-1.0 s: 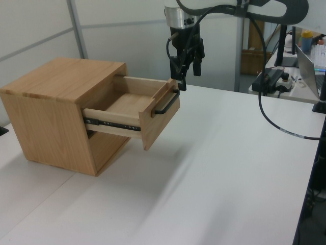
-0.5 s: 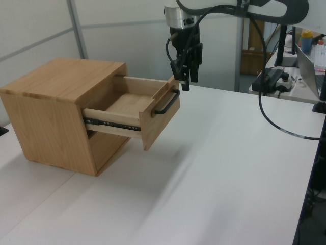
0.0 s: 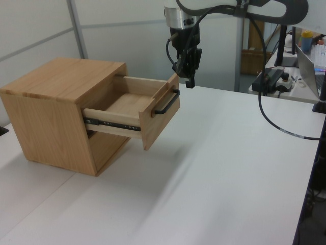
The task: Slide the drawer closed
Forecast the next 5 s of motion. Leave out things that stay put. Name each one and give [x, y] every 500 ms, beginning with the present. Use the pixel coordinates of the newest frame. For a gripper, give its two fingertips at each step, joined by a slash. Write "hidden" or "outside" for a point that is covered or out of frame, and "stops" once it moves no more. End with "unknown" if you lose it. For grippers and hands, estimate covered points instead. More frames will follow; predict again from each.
wooden drawer with black handle: [135, 108] [135, 108] [135, 108] [132, 107] [122, 106] [103, 103] [90, 100] [84, 100] stops
gripper: [191, 86]/[190, 87] [193, 97]/[193, 97] [182, 111]/[182, 111] [171, 110]/[171, 110] [158, 107]/[157, 107] [130, 97]/[130, 97] [112, 95]/[112, 95] [106, 95]/[106, 95] [124, 100]/[124, 100] [156, 89]/[156, 89] [185, 85]/[182, 88]

